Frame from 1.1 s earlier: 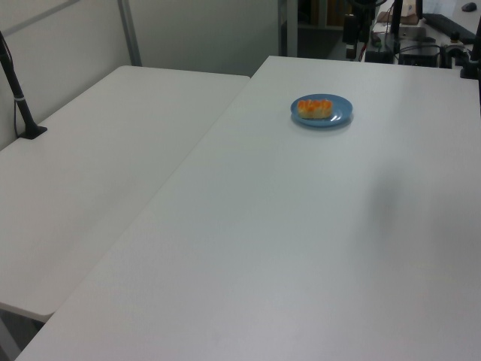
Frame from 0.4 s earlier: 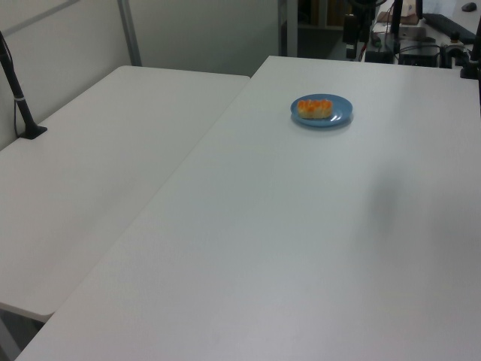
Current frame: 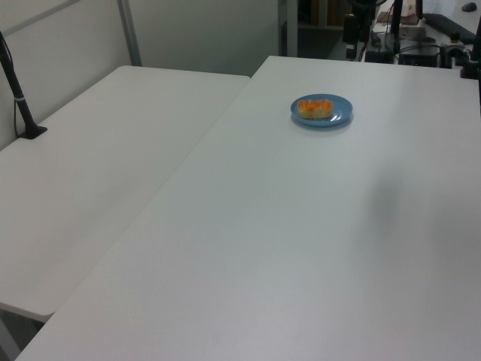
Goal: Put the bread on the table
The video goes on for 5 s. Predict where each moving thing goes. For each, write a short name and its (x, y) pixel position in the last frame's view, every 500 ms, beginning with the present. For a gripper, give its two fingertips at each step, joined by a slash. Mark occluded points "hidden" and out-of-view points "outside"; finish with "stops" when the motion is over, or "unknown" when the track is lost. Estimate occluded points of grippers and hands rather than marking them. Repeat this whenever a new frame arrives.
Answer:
bread roll: (315, 109) (315, 109) (315, 109) (315, 109) (315, 109) (315, 109) (315, 109) (313, 105) (311, 98) (294, 120) (288, 144)
gripper: (363, 43)/(351, 58) (364, 42)/(352, 57) (364, 43)/(354, 59) (344, 59)/(332, 74) (334, 75)/(321, 89) (325, 84)/(315, 99) (319, 98)/(310, 113) (318, 103)/(310, 116) (311, 100)/(309, 104) (294, 116)/(292, 121) (288, 143)/(283, 152)

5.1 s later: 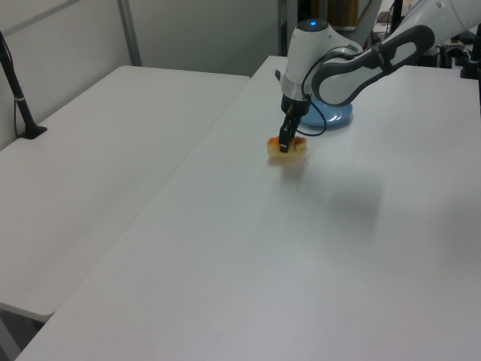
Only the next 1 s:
gripper: (289, 141)/(283, 153) (290, 127)/(281, 146) (328, 81)/(319, 100)

